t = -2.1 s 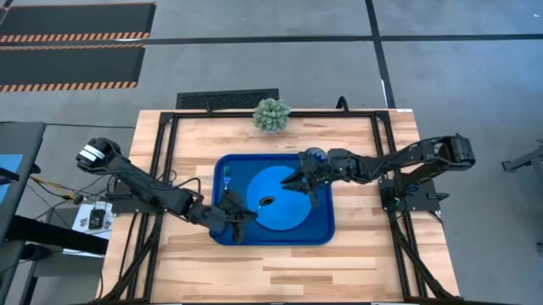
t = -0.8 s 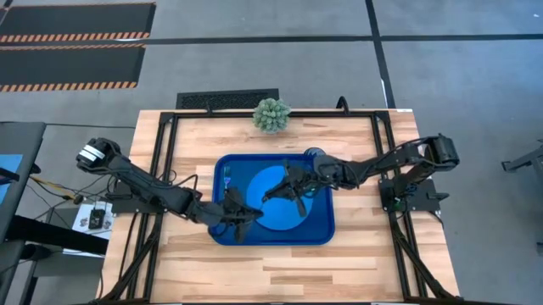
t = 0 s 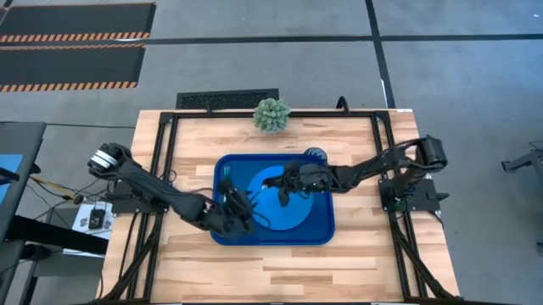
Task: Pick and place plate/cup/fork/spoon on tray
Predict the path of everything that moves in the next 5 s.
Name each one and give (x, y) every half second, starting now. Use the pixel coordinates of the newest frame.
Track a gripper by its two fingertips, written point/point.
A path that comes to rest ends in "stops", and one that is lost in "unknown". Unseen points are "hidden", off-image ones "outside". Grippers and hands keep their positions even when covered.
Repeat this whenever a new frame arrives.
metal spoon: (255, 195) (253, 195) (251, 196) (251, 196) (248, 199) (237, 200) (236, 189) (235, 188) (235, 188) (235, 189) (235, 192)
robot's left gripper: (252, 192)/(257, 200) (245, 193)/(251, 201) (247, 189)/(253, 196) (251, 193)/(251, 193) (249, 201)/(249, 201) (238, 205)/(238, 205) (240, 190)/(240, 190) stops
robot's right gripper: (267, 181)/(267, 181) (263, 183)/(264, 182) (263, 183)/(263, 183) (263, 185)/(263, 184) (264, 187)/(266, 182) (279, 177)/(280, 176) (286, 174)/(287, 174) stops

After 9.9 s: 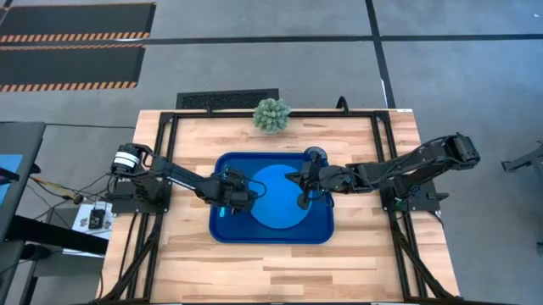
robot's left gripper: (241, 184)/(241, 184) (240, 182)/(240, 182) (242, 183)/(242, 183) (241, 190)/(241, 190) (222, 180)/(222, 180) (213, 174)/(213, 174) (213, 172)/(213, 172) (212, 165)/(212, 165) stops
robot's right gripper: (285, 176)/(285, 176) (285, 176)/(285, 176) (286, 187)/(286, 187) (305, 192)/(305, 191) (321, 178)/(321, 178) (331, 168)/(331, 167) (339, 164)/(339, 164) (340, 161)/(340, 161) stops

